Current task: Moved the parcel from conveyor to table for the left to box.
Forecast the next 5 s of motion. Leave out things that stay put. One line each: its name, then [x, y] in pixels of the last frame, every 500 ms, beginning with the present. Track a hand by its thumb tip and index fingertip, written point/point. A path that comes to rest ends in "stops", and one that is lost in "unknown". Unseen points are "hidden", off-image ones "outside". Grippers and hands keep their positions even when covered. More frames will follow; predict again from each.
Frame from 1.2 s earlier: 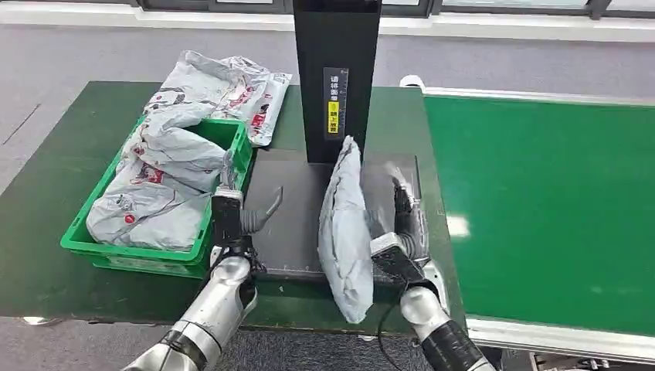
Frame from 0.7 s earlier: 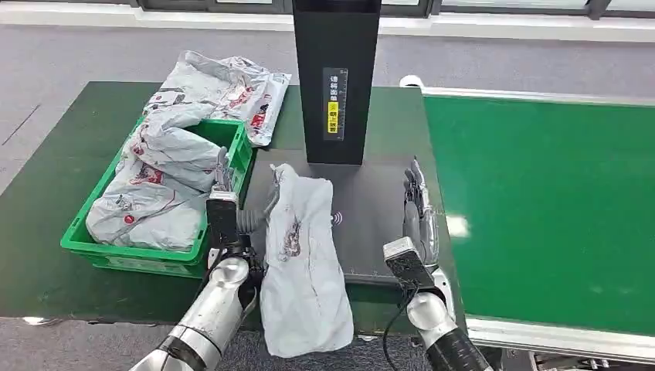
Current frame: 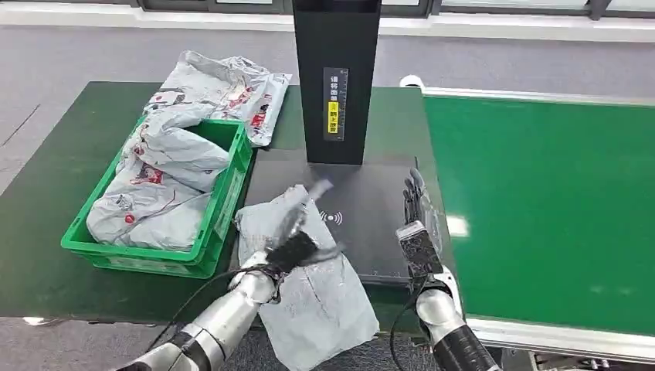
plain grey plastic parcel: [304, 278] [301, 277] [294, 266] [287, 224] [225, 150] [170, 128] [169, 151] [177, 170] [178, 172] [180, 177] [181, 181]
left robot hand: [343, 248]/[329, 183] [343, 267]/[354, 234] [333, 248]/[334, 228] [296, 194]/[292, 178] [222, 122]/[206, 109] [142, 101]/[120, 90] [157, 136]/[139, 115] [184, 162]/[167, 130] [190, 158]/[171, 121] [183, 131]/[121, 96] [176, 118]/[101, 87]
right robot hand: [413, 201]/[414, 169] [420, 197]/[422, 167] [440, 205]/[436, 175] [463, 222]/[459, 193] [480, 234]/[470, 203] [485, 236]/[473, 204] [480, 231]/[467, 199] [474, 228]/[461, 196] [471, 228]/[458, 197] [480, 229]/[467, 193] [485, 227]/[471, 189]

